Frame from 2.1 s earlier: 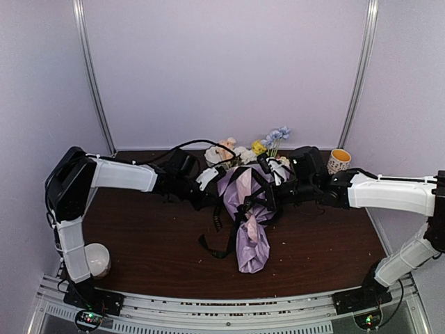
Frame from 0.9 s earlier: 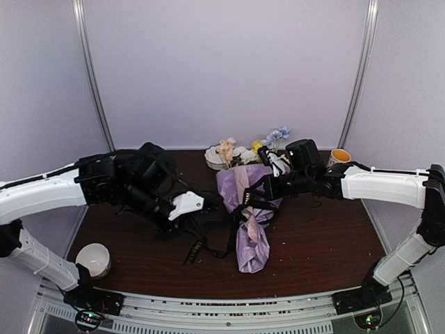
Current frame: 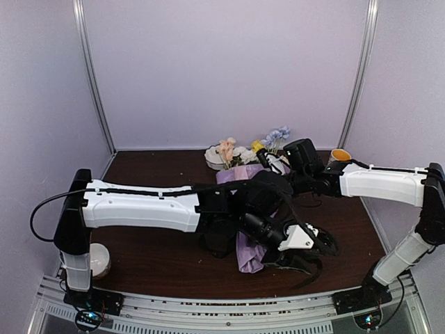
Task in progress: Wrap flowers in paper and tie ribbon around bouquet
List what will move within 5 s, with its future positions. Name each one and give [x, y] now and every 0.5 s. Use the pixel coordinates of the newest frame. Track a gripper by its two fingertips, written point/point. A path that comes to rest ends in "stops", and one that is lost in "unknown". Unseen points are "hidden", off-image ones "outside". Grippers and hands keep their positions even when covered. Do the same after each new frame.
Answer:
robot's left gripper: [317, 256]/[309, 273] [271, 212]/[268, 239] [236, 192]/[242, 210] [245, 204]/[245, 204] [245, 202]/[245, 202] [244, 201]/[244, 201] [244, 201]/[244, 201] [240, 199]/[240, 199] [213, 197]/[222, 202] [211, 179]/[219, 196] [233, 195]/[234, 218]
robot's right gripper: [253, 192]/[253, 192] [252, 191]/[252, 191] [242, 187]/[242, 187] [242, 190]/[248, 189] [257, 202]/[265, 201] [252, 207]/[260, 205] [256, 211]/[258, 210] [258, 206]/[258, 206] [251, 213]/[251, 213] stops

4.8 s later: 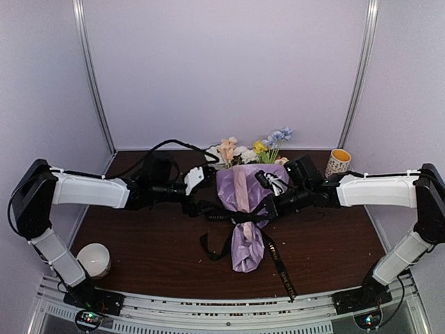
robot's left gripper: [215, 186]/[220, 207] [241, 207]/[240, 220] [243, 210]/[242, 220] [246, 209]/[246, 210] [246, 209]/[246, 209] [245, 209]/[245, 209] [245, 209]/[245, 209] [245, 209]/[245, 209] [241, 201]/[242, 214] [214, 194]/[215, 213] [215, 209]/[216, 222]
robot's right gripper: [252, 216]/[252, 216] [251, 214]/[251, 214] [249, 213]/[249, 213] [250, 214]/[252, 214] [255, 195]/[260, 195] [256, 207]/[258, 207] [248, 211]/[252, 211] [250, 212]/[250, 212] [252, 208]/[252, 208] stops

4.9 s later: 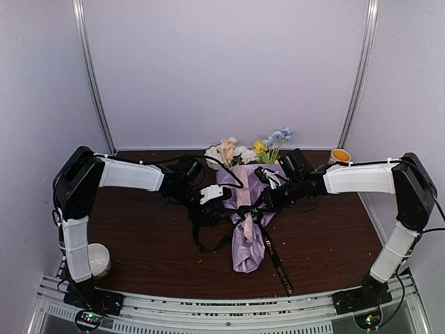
black ribbon with gold lettering: [245, 229] [245, 226] [240, 225] [239, 223] [237, 222] [235, 223] [235, 223] [235, 223] [235, 227] stops
robot's left gripper: [215, 208]/[216, 225] [212, 216]/[212, 216] [203, 217]/[203, 217] [200, 217]/[200, 217] [199, 220]/[199, 220] [202, 224]/[202, 224] stops
robot's right gripper: [253, 209]/[254, 209] [264, 208]/[265, 208] [286, 234]/[286, 234] [290, 240]/[290, 240] [290, 239]/[292, 239] [264, 194]/[280, 193] [233, 195]/[240, 195] [236, 207]/[236, 207] [260, 268]/[260, 268] [270, 231]/[289, 232] [261, 227]/[276, 228]

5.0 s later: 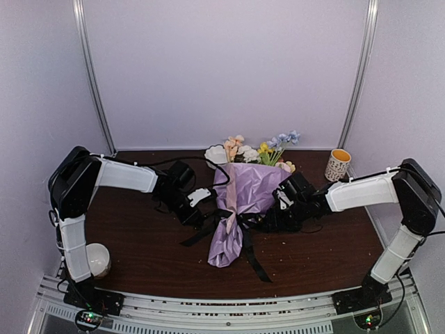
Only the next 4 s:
flower bouquet in purple paper: [246, 191] [246, 192] [246, 193] [246, 195] [246, 196] [247, 201] [249, 207] stops
black ribbon with gold lettering: [236, 230] [234, 228] [233, 227] [233, 229] [234, 232] [243, 237] [251, 242] stops
robot's left gripper: [201, 225]/[201, 225] [203, 219]/[203, 219] [208, 203]/[208, 203] [206, 209]/[206, 209] [205, 211]/[205, 211] [201, 227]/[201, 227] [203, 239]/[204, 241] [180, 190]/[192, 204] [115, 173]/[137, 173]
robot's right gripper: [262, 227]/[277, 228] [263, 233]/[264, 233] [267, 260]/[267, 260] [271, 266]/[271, 266] [272, 267]/[272, 268] [293, 248]/[294, 248] [300, 250]/[301, 251] [314, 185]/[334, 194] [342, 175]/[360, 190]

